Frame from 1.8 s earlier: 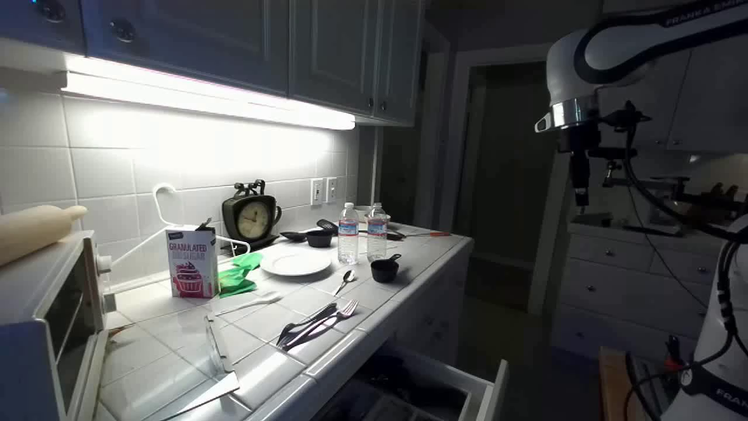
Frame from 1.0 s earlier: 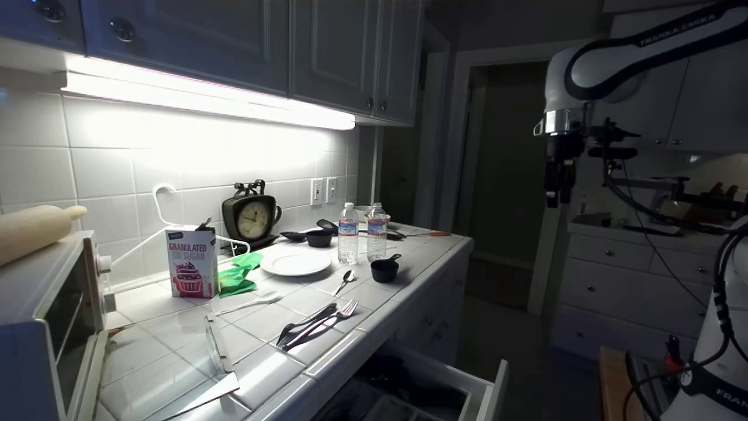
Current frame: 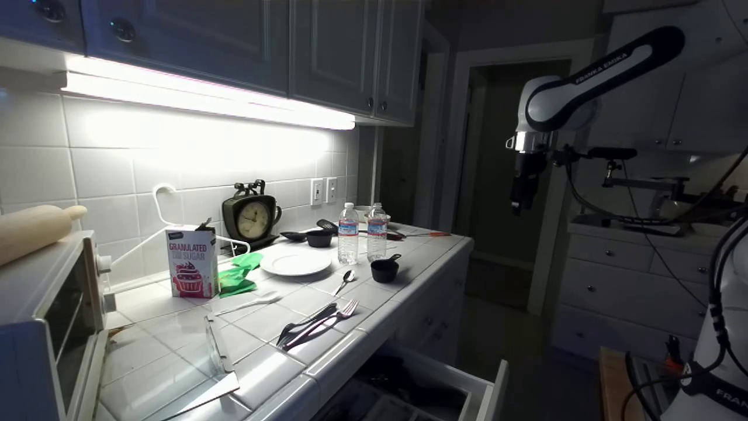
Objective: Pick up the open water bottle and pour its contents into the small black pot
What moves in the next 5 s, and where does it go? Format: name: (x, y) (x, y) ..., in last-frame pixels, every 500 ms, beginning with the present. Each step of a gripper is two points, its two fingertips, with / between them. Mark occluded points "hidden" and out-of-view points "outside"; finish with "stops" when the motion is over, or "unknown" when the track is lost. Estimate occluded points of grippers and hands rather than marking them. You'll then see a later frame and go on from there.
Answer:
gripper: (527, 209)/(516, 215) (511, 204)/(504, 212) (478, 203)/(477, 208) (468, 208)/(471, 212) (464, 205)/(468, 210) (436, 200)/(440, 209) (422, 206)/(428, 214) (416, 213)/(425, 220) (402, 218)/(410, 226) (389, 221)/(398, 229) (382, 222)/(390, 230)

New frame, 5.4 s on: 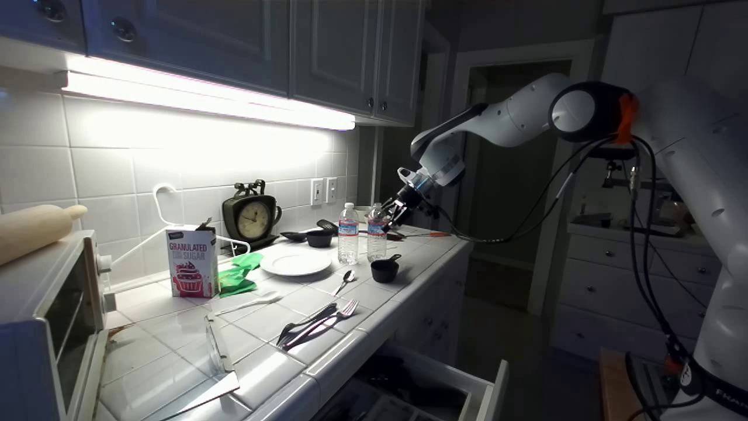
open clear water bottle: (376, 234) (377, 234) (378, 234) (386, 231) (394, 228) (401, 230) stops
gripper: (376, 224)/(384, 232) (373, 229)/(379, 234) (375, 231)/(376, 232) (378, 227)/(379, 228) (389, 222)/(391, 223) (400, 228)/(402, 229) (407, 234)/(409, 234) stops

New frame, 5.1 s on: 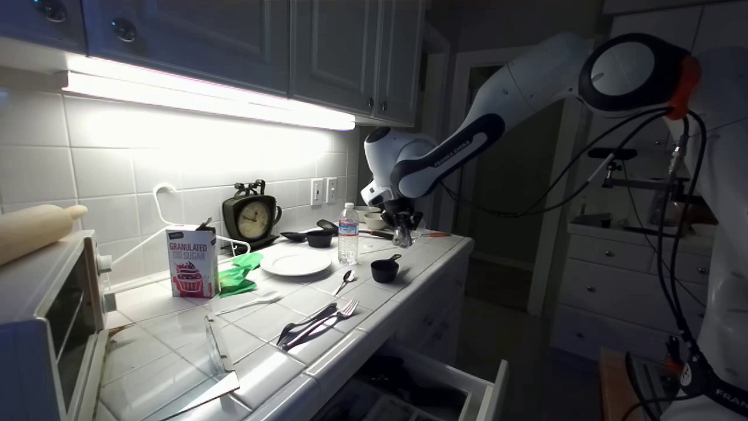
gripper: (406, 234)/(408, 234) (404, 234)/(406, 235) (402, 234)/(404, 234) (399, 233)/(402, 234) (399, 232)/(402, 233) (398, 231)/(401, 231) (398, 229)/(401, 230) (397, 229)/(399, 229) (394, 228)/(397, 229) stops

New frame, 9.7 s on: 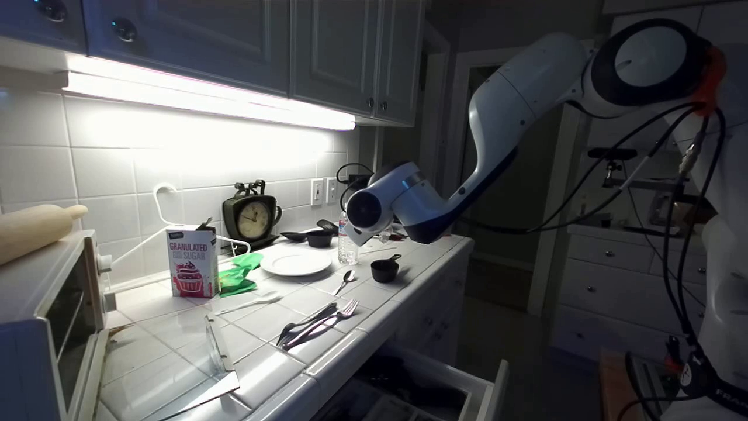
open clear water bottle: (389, 219) (390, 216) (392, 215) (393, 215) (394, 212) (395, 210) (399, 211) (413, 213) (423, 215) (428, 218) (433, 226)
gripper: (383, 216)/(386, 216) (382, 213)/(385, 213) (382, 211)/(385, 211) (381, 209)/(384, 209) (380, 205)/(383, 205) (385, 207)/(388, 207) (396, 213)/(399, 213) (409, 216)/(412, 217) (427, 215)/(430, 215) (427, 219)/(429, 220) (430, 227)/(432, 228)

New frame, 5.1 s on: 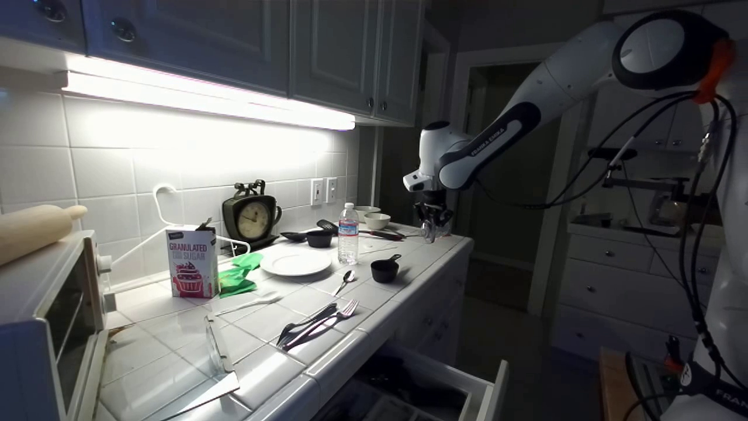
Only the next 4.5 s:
open clear water bottle: (434, 229) (430, 236) (428, 240) (426, 243) (423, 244) (415, 248) stops
gripper: (431, 231)/(433, 231) (431, 237)/(433, 238) (429, 242)/(431, 243) (424, 243)/(426, 244) (418, 243)/(428, 247) (412, 236)/(432, 246) (412, 230)/(432, 242) (409, 225)/(426, 236) (406, 215)/(414, 226) (402, 220)/(399, 227)

